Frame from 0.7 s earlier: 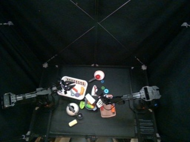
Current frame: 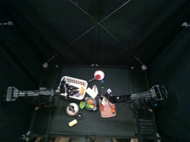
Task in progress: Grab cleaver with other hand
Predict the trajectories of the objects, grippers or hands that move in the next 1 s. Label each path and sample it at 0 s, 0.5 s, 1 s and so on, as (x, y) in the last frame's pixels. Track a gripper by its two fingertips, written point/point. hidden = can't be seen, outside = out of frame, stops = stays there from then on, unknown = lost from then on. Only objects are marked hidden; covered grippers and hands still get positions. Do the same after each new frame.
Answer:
white toy cleaver: (93, 93) (89, 94) (86, 95)
robot's left gripper: (78, 87)/(78, 92) (79, 90)/(79, 95) (80, 91)/(79, 96)
robot's right gripper: (97, 98)/(99, 95) (94, 99)/(95, 95) (91, 98)/(92, 95)

